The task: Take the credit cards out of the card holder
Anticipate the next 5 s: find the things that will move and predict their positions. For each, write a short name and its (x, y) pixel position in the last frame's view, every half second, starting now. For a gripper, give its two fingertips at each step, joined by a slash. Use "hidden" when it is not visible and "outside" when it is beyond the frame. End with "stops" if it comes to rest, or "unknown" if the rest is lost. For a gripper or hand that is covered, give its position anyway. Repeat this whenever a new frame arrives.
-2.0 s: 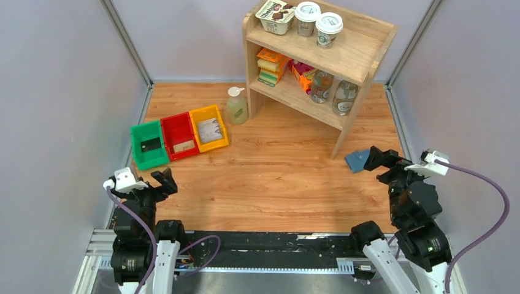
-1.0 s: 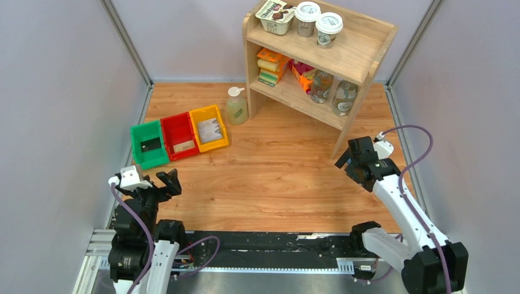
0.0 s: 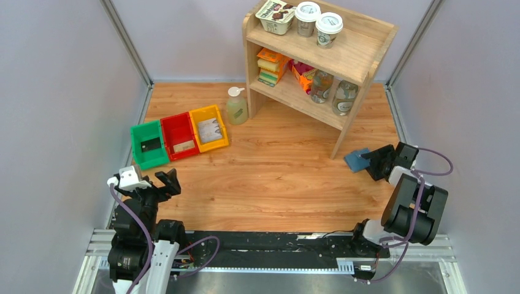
blue card holder: (357, 160) (354, 167) (323, 184) (287, 194) (267, 193) (260, 192) stops
robot's left gripper: (149, 175)/(173, 168) (159, 171)/(182, 166) (193, 176)/(212, 173) (195, 179)/(213, 174) (210, 186)/(223, 181) (208, 182)/(222, 178) (227, 184)/(243, 182) (242, 180)/(258, 183) (249, 186)/(262, 189) (255, 190)/(261, 191) (256, 190)/(262, 192)
robot's right gripper: (363, 155)/(367, 168) (363, 168)/(363, 168) (328, 188)/(328, 188) (282, 189)/(283, 190) (264, 176)/(286, 178) (271, 178)/(295, 175) (289, 174)/(312, 169) (287, 178)/(310, 174) (289, 181)/(312, 178) (291, 183)/(314, 181) (291, 184)/(314, 182)

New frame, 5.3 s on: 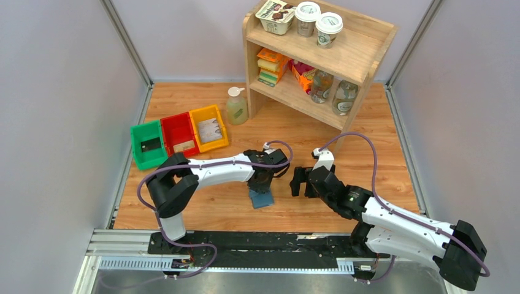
robot's left gripper: (259, 191)/(259, 191) (254, 181)/(254, 181) (249, 182)/(256, 183) (244, 189)/(250, 189) (240, 177)/(246, 178) (247, 177)/(255, 178) (252, 182)/(260, 184) (253, 184)/(262, 186) (255, 184)/(257, 185) (244, 185)/(244, 185) (242, 192)/(242, 192)
robot's right gripper: (291, 184)/(314, 182) (284, 185)/(306, 182) (268, 183)/(285, 180) (263, 185)/(273, 184) (262, 187)/(271, 187) (264, 182)/(271, 182) (267, 182)/(267, 182) (267, 182)/(268, 182) (268, 182)/(268, 182) (270, 182)/(270, 182) (263, 177)/(281, 174)

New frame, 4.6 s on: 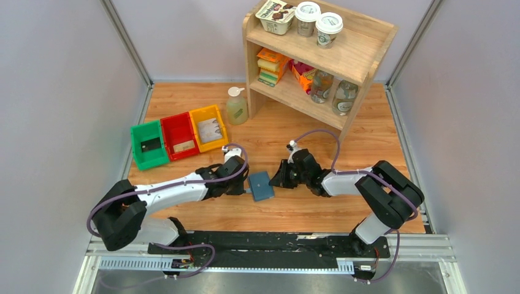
robot's left gripper: (242, 188)/(242, 188) (242, 192)/(242, 192) (243, 193)/(243, 193) (242, 191)/(242, 191) (233, 194)/(233, 194) (235, 188)/(235, 188) (234, 191)/(234, 191) (226, 190)/(233, 189) (258, 167)/(265, 166) (264, 182)/(265, 182) (251, 194)/(251, 194)
robot's right gripper: (270, 182)/(271, 182) (259, 177)/(279, 173) (252, 185)/(274, 177) (257, 187)/(280, 178) (283, 183)/(306, 178) (285, 186)/(307, 181) (277, 177)/(289, 174) (268, 180)/(276, 178) (276, 179)/(283, 178) (276, 180)/(284, 178) (269, 178)/(276, 176)

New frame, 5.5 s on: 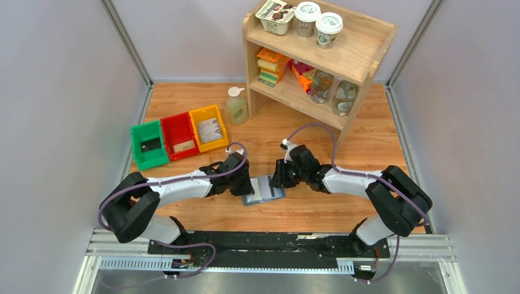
grey card with dark stripe: (269, 187) (268, 187) (268, 187) (268, 187) (268, 186) (266, 185) (258, 179) (246, 168) (234, 156) (224, 145) (221, 142)
robot's left gripper: (253, 192)/(254, 192) (252, 191)/(256, 189) (257, 188)/(262, 185) (261, 186)/(264, 185) (263, 183)/(264, 183) (264, 183)/(265, 183) (259, 185)/(259, 185) (251, 186)/(251, 186) (237, 169)/(237, 169) (214, 135)/(214, 135) (211, 125)/(211, 125)
robot's right gripper: (270, 184)/(274, 183) (270, 183)/(274, 183) (270, 183)/(273, 183) (270, 183)/(273, 183) (270, 182)/(273, 182) (269, 182)/(273, 181) (267, 182)/(270, 182) (267, 182)/(270, 182) (269, 182)/(274, 182) (268, 172)/(283, 170) (281, 166)/(302, 163)

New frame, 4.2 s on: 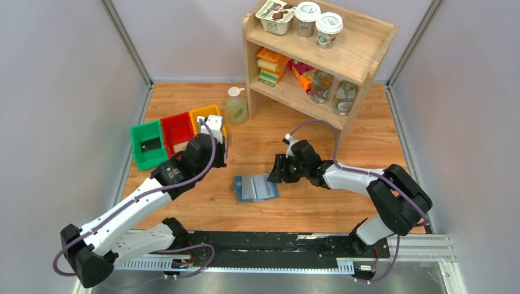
grey card with dark stripe: (226, 147) (223, 144) (219, 140) (216, 137) (213, 134) (209, 130) stops
robot's left gripper: (225, 150)/(225, 150) (212, 126)/(212, 126) (212, 126)/(212, 126) (209, 124)/(212, 127) (208, 117)/(217, 121) (252, 159)/(259, 161) (248, 188)/(251, 189) (240, 198)/(241, 198) stops
robot's right gripper: (268, 179)/(277, 178) (273, 167)/(292, 164) (286, 169)/(307, 166) (289, 169)/(310, 166) (287, 171)/(307, 169) (282, 172)/(295, 172) (274, 179)/(284, 178) (266, 183)/(274, 183) (263, 188)/(271, 187) (260, 186)/(270, 185) (259, 183)/(270, 182)

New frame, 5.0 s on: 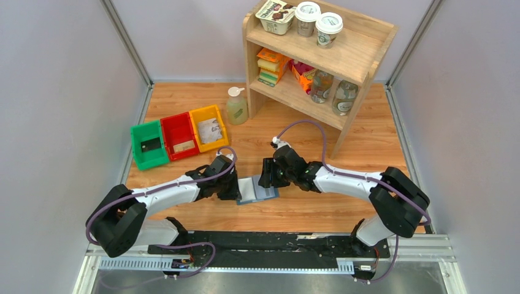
robot's left gripper: (241, 198)/(241, 198) (241, 198)/(241, 198) (241, 198)/(241, 198) (241, 198)/(241, 198) (236, 198)/(237, 197) (234, 194)/(235, 194) (245, 185)/(246, 185) (251, 188)/(255, 187) (254, 189)/(258, 187) (252, 187)/(254, 186) (255, 184)/(256, 184)
robot's right gripper: (259, 183)/(270, 182) (259, 186)/(269, 185) (257, 187)/(266, 186) (250, 185)/(261, 184) (240, 188)/(249, 187) (241, 189)/(246, 189) (250, 177)/(255, 176) (263, 184)/(268, 183) stops

